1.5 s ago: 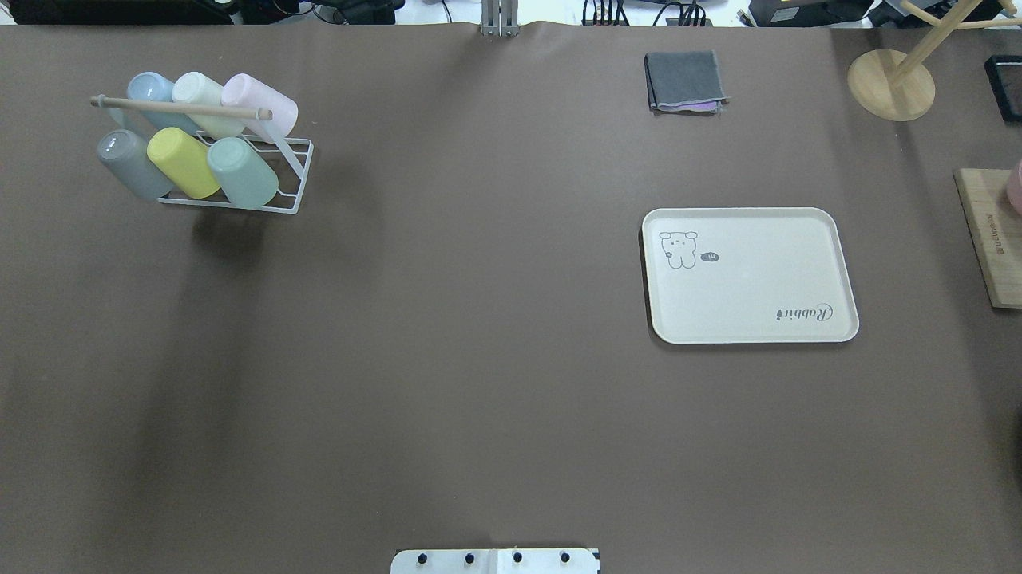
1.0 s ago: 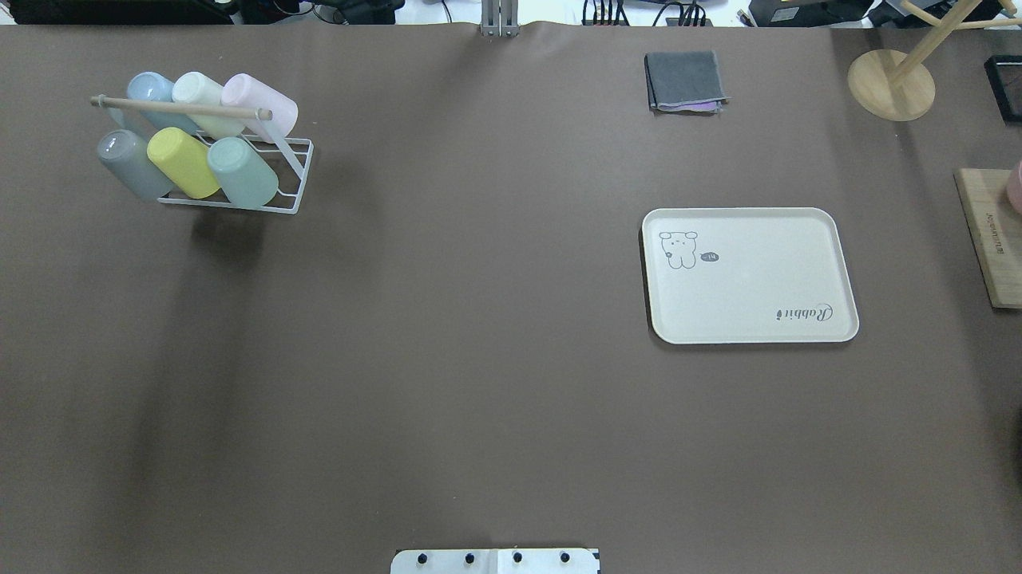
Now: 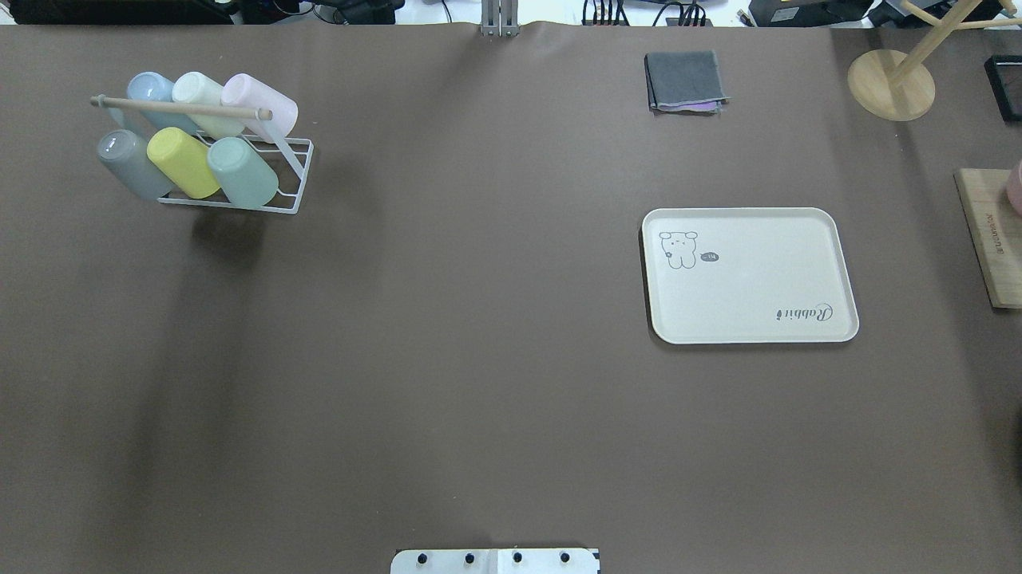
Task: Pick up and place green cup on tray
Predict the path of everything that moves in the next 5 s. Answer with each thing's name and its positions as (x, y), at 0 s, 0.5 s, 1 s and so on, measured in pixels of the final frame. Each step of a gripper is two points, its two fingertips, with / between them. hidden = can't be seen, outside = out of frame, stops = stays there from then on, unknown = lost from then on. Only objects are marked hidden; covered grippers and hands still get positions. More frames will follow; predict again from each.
robot's left gripper: outside outside outside outside outside outside outside/(26, 201) (63, 241)/(136, 243) (114, 225)/(167, 276) (156, 203)/(177, 277) (188, 166)/(168, 232)
robot's right gripper: outside outside outside outside outside outside outside (912, 225)/(967, 231) (857, 229)/(906, 235) (843, 243)/(890, 246) (830, 245)/(866, 249)

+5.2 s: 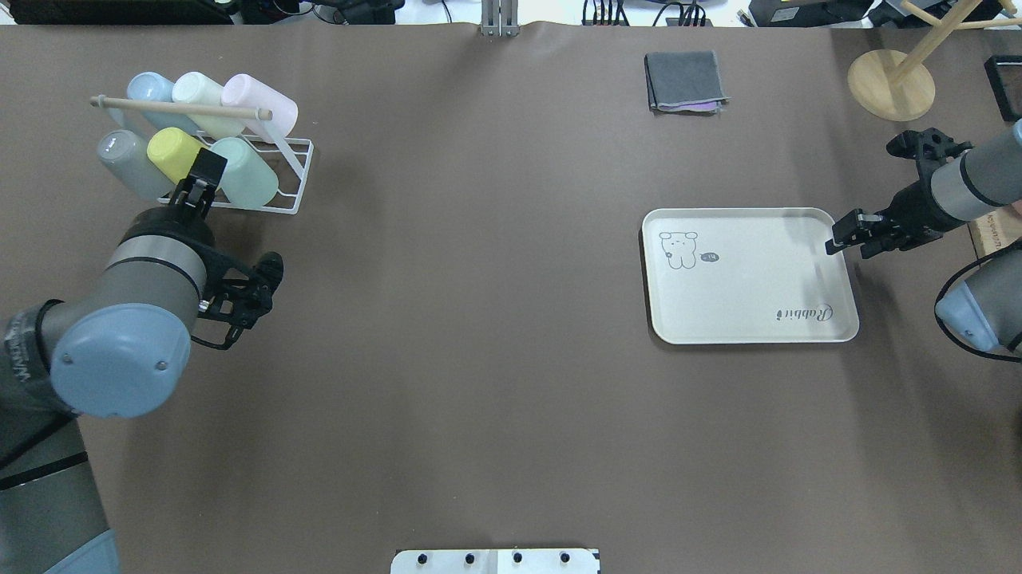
white rabbit tray: (751, 276) (751, 276) (751, 276) (751, 276) (751, 276) (747, 276) (742, 275) (720, 266) (660, 246) (565, 222) (502, 233)
robot's left gripper: (210, 160)/(178, 220) (243, 173)/(196, 217) (253, 196)/(202, 233) (259, 197)/(205, 229) (274, 189)/(217, 217) (276, 180)/(219, 206) (276, 167)/(217, 191) (272, 159)/(214, 184) (270, 154)/(212, 178) (270, 152)/(213, 174) (255, 142)/(212, 159)
robot's right gripper: (828, 249)/(861, 253) (823, 257)/(853, 260) (824, 260)/(851, 262) (826, 261)/(849, 263) (826, 262)/(849, 263) (826, 263)/(845, 264) (832, 262)/(834, 262) (814, 252)/(816, 252) (761, 241)/(763, 241) (669, 221)/(671, 221) (604, 229)/(606, 230)

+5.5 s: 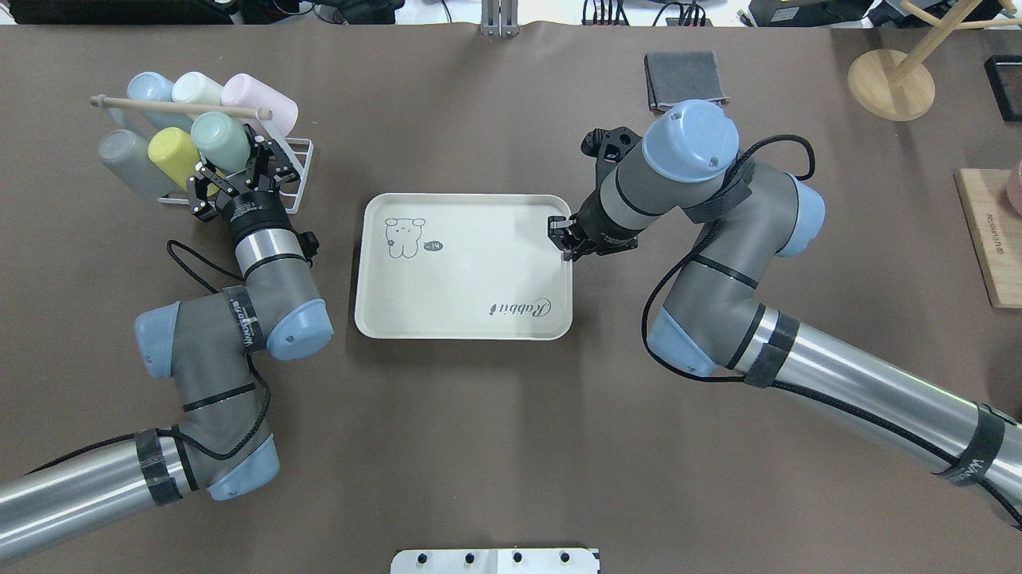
green cup: (222, 143) (211, 134) (201, 121) (232, 96) (322, 114) (427, 159) (478, 205) (517, 251) (522, 275) (521, 269) (525, 267)
white rabbit tray: (463, 266) (475, 284) (492, 292) stops
robot's left gripper: (246, 126)/(205, 144) (236, 123)/(193, 141) (230, 103)/(183, 121) (258, 71)/(221, 95) (336, 82)/(327, 122) (426, 134)/(443, 182) (484, 185)/(509, 224) (517, 240)/(541, 274) (520, 264)/(542, 298) (517, 257)/(539, 291) (520, 254)/(542, 288)
robot's right gripper: (569, 255)/(571, 255) (576, 268)/(578, 268) (588, 271)/(590, 271) (590, 272)/(598, 272) (602, 243)/(650, 246) (715, 184)/(772, 185) (897, 208)/(960, 196) outside outside outside outside

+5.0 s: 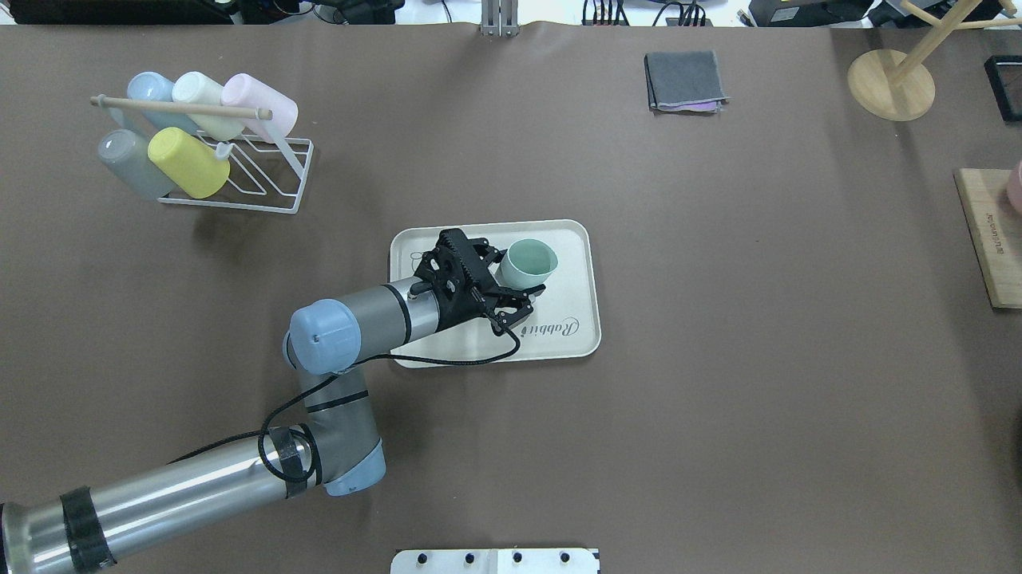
green cup: (525, 266) (527, 269) (519, 277) (513, 282) stops
robot's left gripper: (521, 253)/(543, 287) (523, 249)/(548, 287) (519, 243)/(551, 291) (540, 228)/(575, 280) (562, 175)/(607, 229) (444, 46)/(502, 102) outside/(298, 34) (28, 26)/(95, 26) outside outside outside

